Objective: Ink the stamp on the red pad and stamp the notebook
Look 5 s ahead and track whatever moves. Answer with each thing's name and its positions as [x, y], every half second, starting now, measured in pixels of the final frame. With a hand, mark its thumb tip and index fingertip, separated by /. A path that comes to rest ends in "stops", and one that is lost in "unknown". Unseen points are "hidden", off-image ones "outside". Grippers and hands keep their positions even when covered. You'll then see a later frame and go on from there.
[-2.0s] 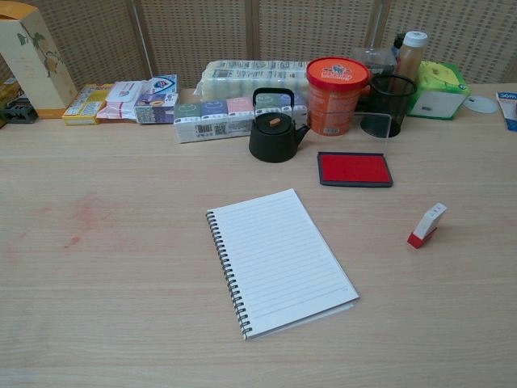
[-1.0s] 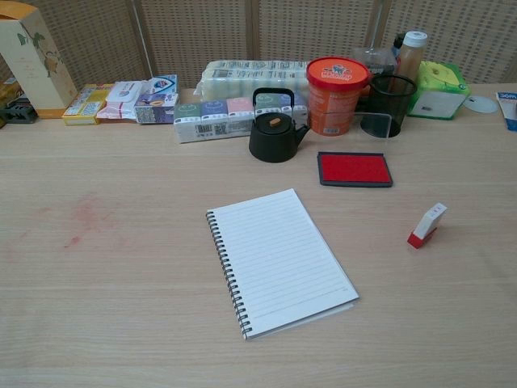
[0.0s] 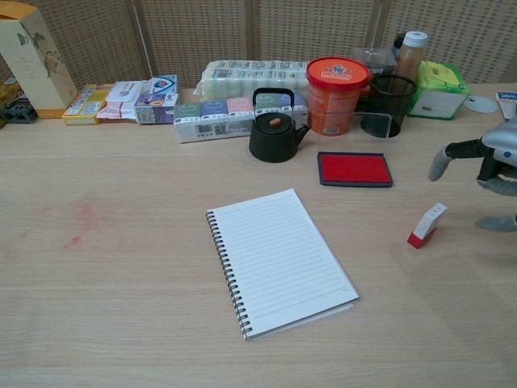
white and red stamp: [427, 226] [427, 226] [427, 226] [428, 226] [430, 229] [427, 226] [406, 188] [392, 153] [383, 150] [376, 153] [371, 157]
robot hand: [477, 224]/[432, 178] [460, 222]/[427, 190] [454, 228]/[428, 202] [447, 230]/[430, 210] [440, 227]/[434, 215] [437, 225]/[434, 214] [417, 186]/[413, 174] [400, 150]/[395, 137] [390, 146]/[385, 133] [382, 149]/[377, 137] [379, 153]/[374, 141]

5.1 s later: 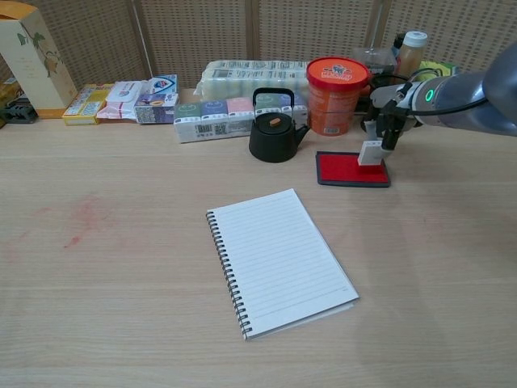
white and red stamp: [370, 158] [370, 158] [355, 146] [320, 182] [297, 216] [277, 242] [279, 245] [280, 244] [281, 245] [285, 239] [307, 198]
robot hand: [378, 154]/[373, 142] [378, 155]/[373, 143] [364, 143]/[359, 129] [328, 179]/[321, 166] [305, 215]/[296, 200] [286, 240]/[277, 225] [288, 242]/[279, 228] [289, 242]/[280, 228] [290, 246]/[280, 230] [293, 239]/[285, 223] [314, 201]/[307, 181]

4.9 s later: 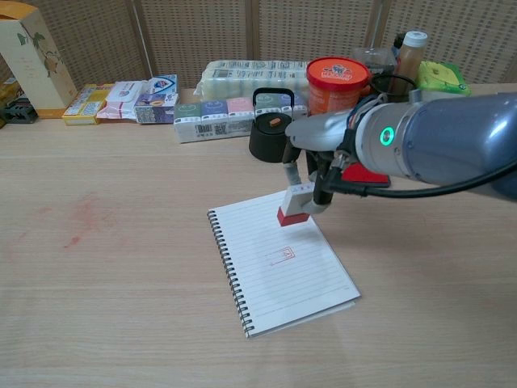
white and red stamp: [296, 205] [351, 170] [417, 158] [461, 169] [464, 179] [466, 182] [468, 185] stops
robot hand: [304, 208]/[296, 188] [357, 174]/[351, 154] [424, 162]/[418, 142] [468, 172]/[464, 152] [471, 182]/[468, 163] [471, 185]/[469, 166] [474, 187]/[470, 168] [476, 191]/[468, 172] [478, 190]/[464, 171] [515, 129]/[502, 107] outside

